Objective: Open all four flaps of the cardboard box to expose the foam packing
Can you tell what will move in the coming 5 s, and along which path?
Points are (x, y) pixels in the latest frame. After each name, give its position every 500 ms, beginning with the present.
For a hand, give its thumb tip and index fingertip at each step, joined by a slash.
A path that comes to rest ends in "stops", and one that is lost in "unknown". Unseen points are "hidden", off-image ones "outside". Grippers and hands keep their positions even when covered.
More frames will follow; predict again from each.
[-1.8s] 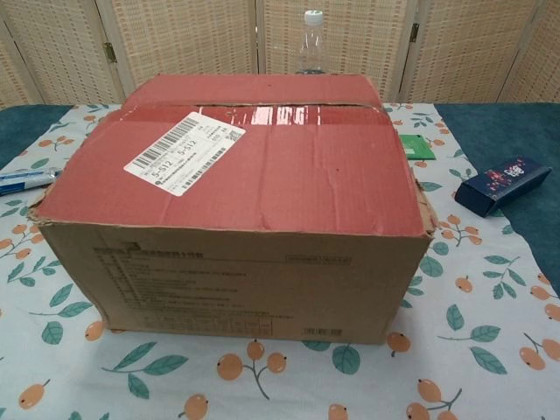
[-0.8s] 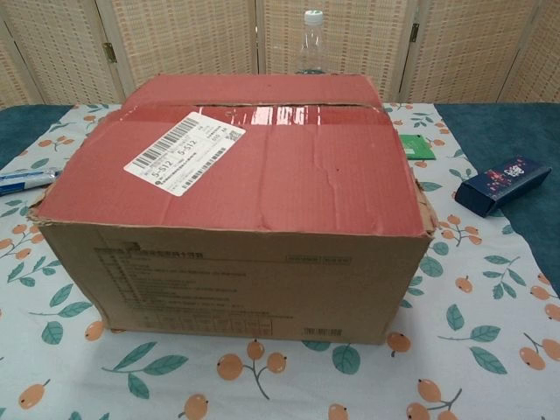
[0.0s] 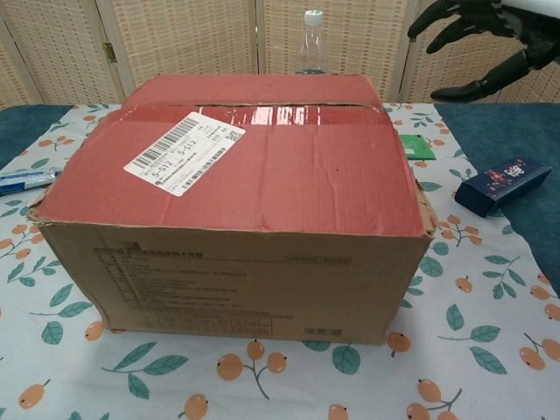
cardboard box with red flaps: (236, 204) (236, 204) (236, 203) (237, 192) (238, 178) stops
right robot hand: (431, 95)/(409, 37) (401, 111)/(374, 52) (375, 107)/(350, 48) (357, 61)/(341, 16) (348, 9)/(337, 0) (348, 1)/(337, 0) (338, 0)/(337, 0) (382, 0)/(354, 0) (407, 0)/(363, 0) (411, 2)/(363, 18) (406, 12)/(356, 34)

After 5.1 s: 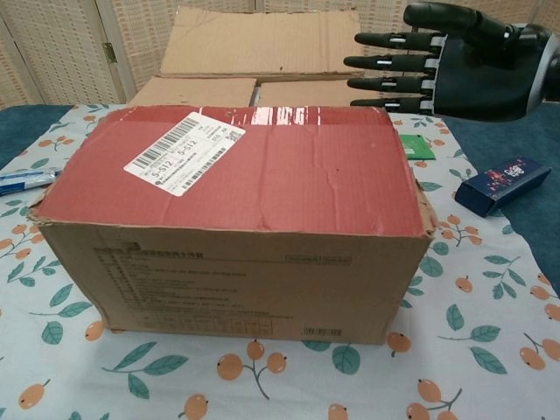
cardboard box with red flaps: (238, 181) (238, 181) (238, 181) (237, 179) (233, 171) (232, 166) (239, 167) (246, 186) (236, 229) (233, 235) (232, 238)
right robot hand: (405, 14)/(354, 38) (409, 9)/(358, 39) (422, 17)/(357, 51) (441, 5)/(357, 38) (472, 2)/(366, 14) (504, 0)/(377, 0) (530, 0)/(381, 0) (515, 0)/(374, 0) (497, 14)/(392, 5) (443, 87)/(359, 27) (352, 85)/(326, 65)

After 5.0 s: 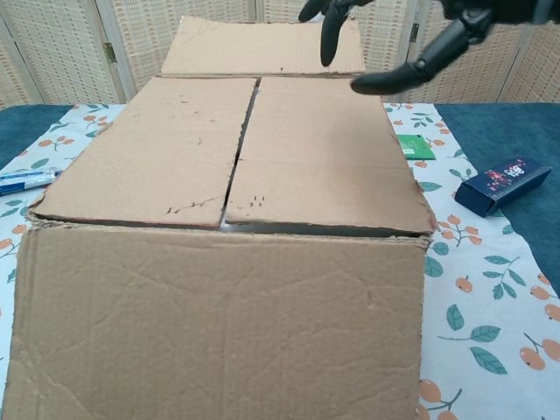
cardboard box with red flaps: (232, 238) (232, 238) (232, 238) (232, 238) (232, 238) (232, 238) (238, 238) (274, 238) (287, 232) (299, 224) (306, 222)
right robot hand: (352, 85)/(326, 65) (246, 78)/(265, 96) (196, 107)/(216, 108) (208, 132)/(230, 131) (216, 144)/(239, 142) (221, 144)/(244, 142) (240, 123)/(261, 121) (292, 67)/(310, 68) (354, 11)/(371, 17) outside outside

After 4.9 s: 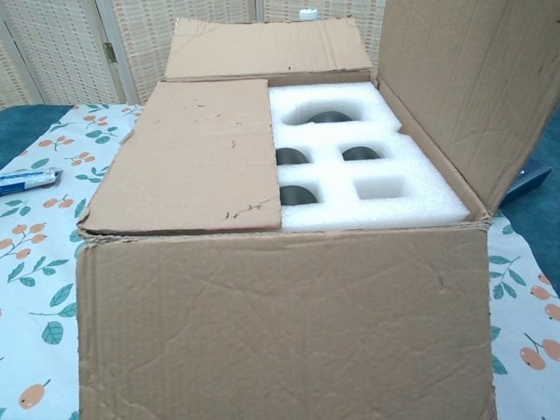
cardboard box with red flaps: (306, 220) (303, 230) (289, 237) stops
left robot hand: outside outside outside outside (0, 18)/(18, 30) (84, 5)/(130, 23) (186, 18)/(226, 56) (263, 61)/(286, 102) (294, 98)/(309, 130) (296, 114)/(308, 142) (281, 110)/(292, 137)

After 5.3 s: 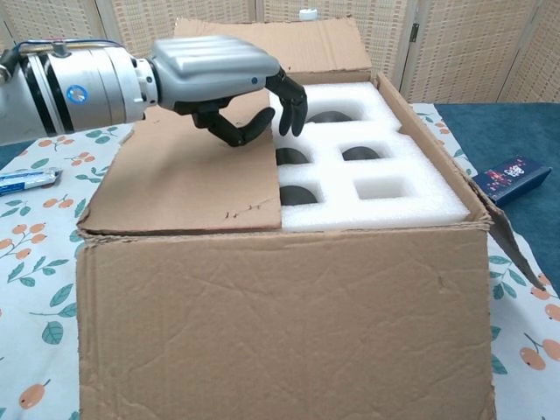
cardboard box with red flaps: (285, 238) (285, 238) (279, 238) (265, 236) (259, 243) (253, 242) (243, 234) (237, 230) (244, 239) (254, 250) (254, 250)
left robot hand: (272, 109)/(283, 135) (259, 106)/(270, 130) (250, 92)/(263, 118) (229, 60)/(244, 88) (193, 10)/(213, 45) (147, 0)/(168, 9) outside outside outside (0, 0)/(11, 7) outside

